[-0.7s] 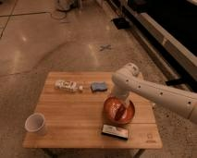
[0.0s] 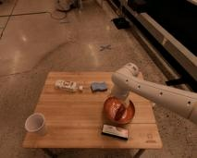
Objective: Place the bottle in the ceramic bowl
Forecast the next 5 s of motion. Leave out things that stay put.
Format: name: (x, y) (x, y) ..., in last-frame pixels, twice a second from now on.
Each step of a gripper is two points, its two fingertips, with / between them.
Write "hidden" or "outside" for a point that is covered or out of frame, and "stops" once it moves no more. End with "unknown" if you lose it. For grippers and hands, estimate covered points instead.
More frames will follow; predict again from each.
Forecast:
robot's right gripper: (124, 105)/(106, 96) (124, 105)/(106, 96) (124, 105)/(106, 96) (124, 105)/(106, 96) (115, 98)/(97, 94) (106, 89)/(88, 90) (97, 83)/(81, 88) (86, 82)/(71, 90) (77, 82)/(63, 91) (74, 83)/(61, 92) (72, 86)/(64, 92)

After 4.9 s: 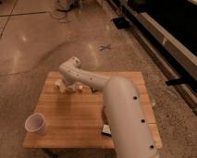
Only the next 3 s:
clear plastic bottle with white cap: (68, 86) (68, 87) (70, 86) (84, 82) (98, 80) (112, 90) (119, 99)
robot's right gripper: (73, 85)/(63, 93) (71, 89)/(68, 91) (73, 86)/(72, 87) (85, 81)/(84, 81) (102, 85)/(101, 85) (117, 94)/(111, 96) (130, 105)/(112, 106)

